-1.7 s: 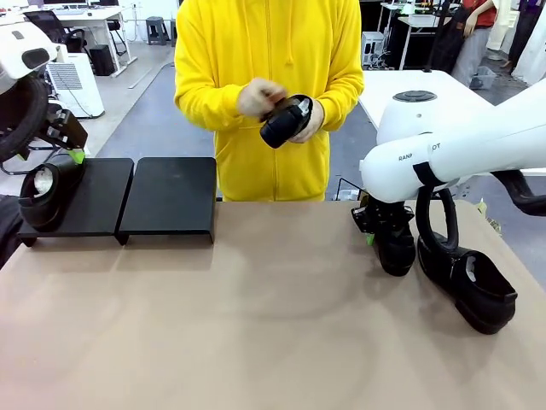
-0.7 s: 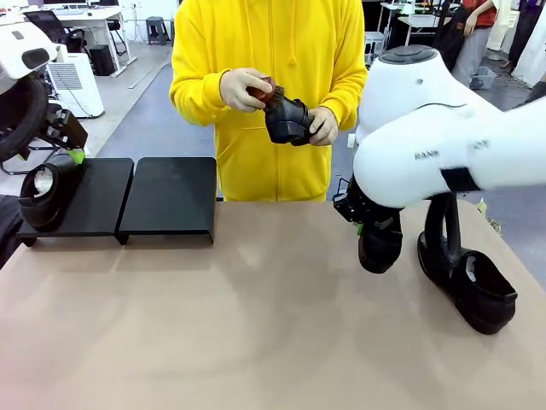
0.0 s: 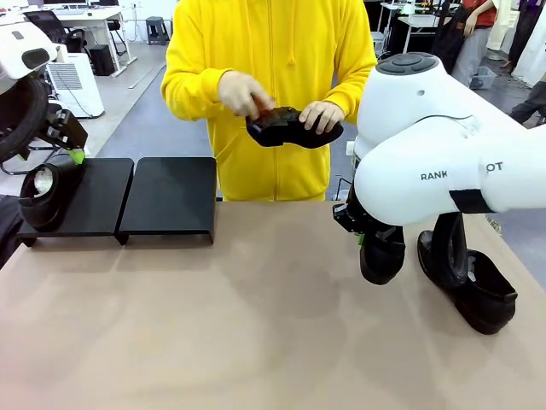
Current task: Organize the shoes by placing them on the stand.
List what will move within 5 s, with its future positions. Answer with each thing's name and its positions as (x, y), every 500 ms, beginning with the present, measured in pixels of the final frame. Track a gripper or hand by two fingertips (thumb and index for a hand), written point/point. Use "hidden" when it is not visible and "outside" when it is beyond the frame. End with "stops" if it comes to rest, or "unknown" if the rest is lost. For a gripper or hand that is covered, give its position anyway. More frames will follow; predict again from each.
black leather shoe with strap: (379, 236) (355, 249) (292, 279) (269, 294) (266, 310) stops
black leather shoe with buckle: (293, 128) (289, 135) (293, 136) (292, 142) (292, 144) (298, 140) (298, 143) (293, 146) (293, 142) (296, 132) (304, 119)
brown wooden shoe brush: (263, 112) hidden (271, 128) (280, 128) (279, 130) (290, 129) (287, 138) (286, 141) (281, 137) (272, 126) (281, 111)
hand on the left: (267, 99)/(272, 108) (269, 108)/(273, 120) (276, 116)/(280, 130) (281, 116)/(288, 128) (283, 120)/(289, 133) (295, 116)/(305, 129) (295, 126)/(300, 141) (294, 132)/(297, 150) (286, 127)/(290, 146) (277, 113)/(282, 134) (282, 103)/(281, 124)
hand on the right: (305, 109)/(301, 120) (307, 111)/(303, 125) (307, 113)/(304, 131) (310, 114)/(315, 134) (310, 115)/(316, 135) (313, 115)/(316, 134) (312, 117)/(314, 137) (308, 120)/(314, 141) (309, 118)/(320, 140) (310, 109)/(324, 134) (322, 98)/(316, 135)
robot's left gripper: (78, 158)/(29, 153) (78, 158)/(29, 153) (78, 158)/(29, 153) (78, 158)/(29, 153) (78, 158)/(29, 153) (78, 158)/(29, 153) (78, 158)/(29, 153) (78, 158)/(29, 153) (77, 158)/(29, 154) (88, 162)/(39, 158) (141, 237)/(83, 242)
robot's right gripper: (363, 240)/(361, 240) (348, 248)/(345, 248) (272, 291)/(270, 291) (250, 305)/(248, 305) (255, 308)/(240, 309) (266, 295)/(227, 297) (271, 299)/(225, 302) (271, 299)/(224, 301) (287, 286)/(237, 287) (354, 289)/(301, 276) (362, 295)/(310, 279)

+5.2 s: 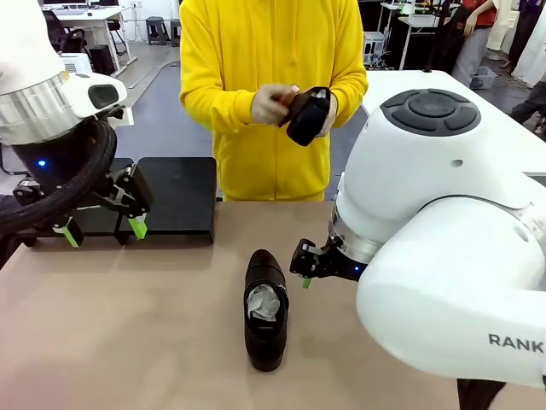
black leather shoe with strap: (266, 310) (266, 310) (266, 310) (266, 310) (266, 310) (265, 310) (263, 310) (261, 311) (204, 261) (168, 239) (145, 227)
black leather shoe with buckle: (308, 115) (322, 101) (334, 91) (342, 87) (352, 91) (354, 101) (344, 108) (350, 109) (357, 110) (350, 111) (345, 111)
brown wooden shoe brush: (288, 103) (303, 85) (308, 77) (315, 73) (309, 83) (306, 96) (320, 92) (320, 93) (309, 100) (316, 95) (325, 91)
hand on the left: (294, 90)/(288, 111) (311, 68)/(304, 88) (317, 57)/(310, 79) (325, 60)/(318, 82) (320, 71)/(312, 91) (321, 83)/(311, 100) (341, 74)/(328, 90) (343, 74)/(331, 89) (329, 84)/(317, 102) (336, 78)/(325, 95) (344, 71)/(334, 87)
hand on the right: (328, 97)/(317, 135) (341, 97)/(317, 130) (335, 102)/(301, 102) (335, 101)/(304, 102) (349, 96)/(324, 107) (363, 100)/(342, 123) (360, 106)/(341, 133) (360, 94)/(346, 132) (363, 92)/(349, 132) (360, 96)/(347, 132) (359, 98)/(346, 131)
robot's left gripper: (140, 234)/(82, 240) (176, 298)/(116, 311) (240, 328)/(188, 340) (262, 309)/(212, 314) (265, 315)/(218, 319) (256, 317)/(220, 321) (246, 319)/(235, 320) (246, 323)/(244, 323) (189, 268)/(187, 268) (122, 241)/(119, 241) (126, 238)/(124, 238)
robot's right gripper: (362, 297)/(309, 281) (414, 288)/(361, 265) (415, 294)/(361, 271) stops

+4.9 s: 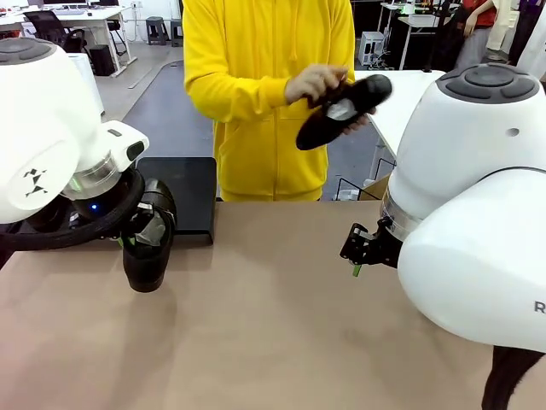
black leather shoe with strap: (150, 234) (127, 197) (111, 175) (108, 176) (105, 177) (101, 183) (99, 186) stops
black leather shoe with buckle: (344, 112) (352, 106) (357, 99) (360, 89) (362, 79) (369, 79) (382, 88) (379, 100) (375, 112) (365, 116) (348, 122)
brown wooden shoe brush: (327, 90) (318, 94) (315, 96) (319, 93) (322, 91) (318, 94) (309, 95) (310, 105) (311, 116) (274, 141) (254, 149)
hand on the left: (346, 70)/(336, 85) (336, 76)/(326, 94) (330, 80)/(323, 97) (331, 78)/(329, 91) (331, 77)/(336, 85) (322, 80)/(329, 94) (311, 83)/(319, 101) (320, 88)/(321, 103) (329, 94)/(322, 106) (287, 126)/(279, 140) (262, 142)/(255, 156)
hand on the right: (358, 98)/(346, 132) (360, 96)/(347, 128) (361, 95)/(348, 119) (361, 96)/(347, 104) (362, 97)/(346, 88) (371, 93)/(355, 90) (375, 90)/(363, 102) (370, 90)/(367, 117) (365, 90)/(372, 132) (368, 94)/(354, 131) (361, 98)/(331, 130)
robot's left gripper: (129, 241)/(127, 242) (102, 196)/(100, 196) (82, 187)/(80, 187) (80, 182)/(78, 183) (83, 185)/(82, 185) (84, 181)/(69, 181) (88, 166)/(51, 166) (91, 169)/(47, 169) (91, 168)/(47, 168) (132, 162)/(88, 163) (99, 163)/(58, 173)

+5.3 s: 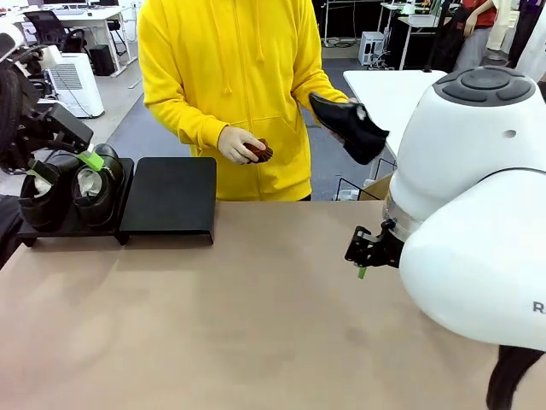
black leather shoe with buckle: (350, 127) (422, 165) hidden (503, 277) stops
brown wooden shoe brush: (255, 151) (268, 161) (268, 163) (264, 166) (256, 167) (250, 163) (248, 158) (243, 162) (255, 164) stops
hand on the left: (264, 147)/(257, 160) (274, 149)/(274, 161) (277, 156)/(270, 167) (274, 160)/(264, 172) (264, 161)/(256, 176) (257, 155)/(253, 171) (253, 149)/(253, 164) (249, 153)/(244, 170) (262, 155)/(257, 173) stops
hand on the right: (354, 101)/(333, 133) (433, 145)/(418, 162) (482, 218)/(473, 239) (497, 237)/(485, 256) (491, 205)/(488, 229) (346, 181)/(352, 189) (315, 184)/(316, 195) (323, 191)/(328, 200) (330, 190)/(332, 198) stops
robot's right gripper: (417, 292)/(363, 271) (453, 276)/(398, 261) (447, 279)/(391, 266) (447, 277)/(392, 266) (473, 242)/(421, 245) (481, 240)/(436, 244) (479, 250)/(435, 257) (492, 266)/(458, 276) (490, 271)/(458, 280) (498, 274)/(463, 285) (518, 266)/(479, 272)

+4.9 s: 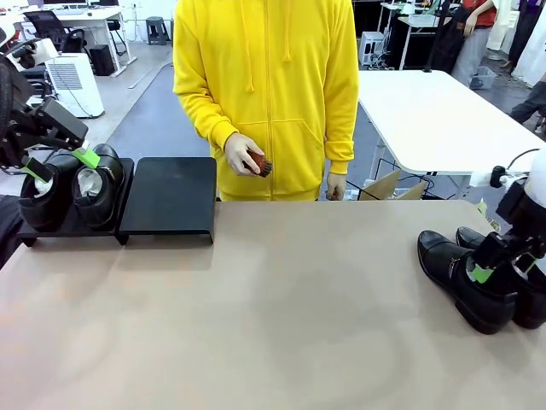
black leather shoe with buckle: (467, 282) (467, 282) (467, 282) (467, 282) (467, 282) (467, 282) (467, 282) (464, 281) (423, 252) (411, 241) (386, 261)
robot's right gripper: (514, 267)/(475, 274) (519, 265)/(480, 269) (510, 260)/(484, 264) (499, 263)/(476, 267) (493, 272)/(470, 276) (490, 279)/(468, 282) (486, 283)/(475, 285) (482, 282)/(480, 282) (456, 246)/(454, 246) (429, 247)/(426, 247) (405, 268)/(403, 268)

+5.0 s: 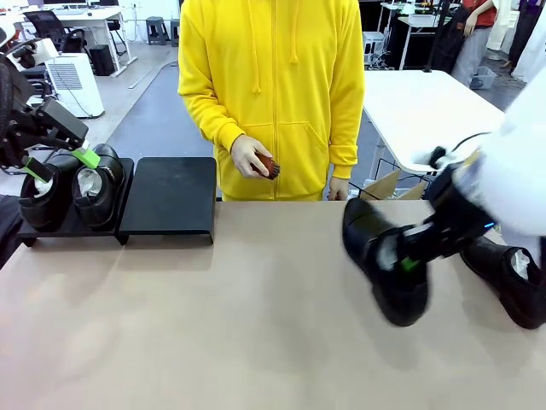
black leather shoe with buckle: (386, 261) (311, 296) (283, 311) (277, 313) stops
robot's left gripper: (93, 163)/(51, 175) (93, 163)/(51, 175) (93, 163)/(51, 175) (93, 163)/(51, 175) (93, 163)/(51, 175) (93, 163)/(51, 175) (93, 163)/(51, 175) (168, 217)/(125, 218) (249, 317)/(193, 314) (253, 307)/(198, 305) (335, 323)/(282, 310)
robot's right gripper: (405, 268)/(403, 268) (309, 305)/(307, 304) (295, 316)/(292, 315) (304, 319)/(280, 313) (318, 312)/(274, 301) (318, 313)/(274, 302) (319, 312)/(275, 301) (391, 254)/(348, 228) (435, 237)/(398, 201) stops

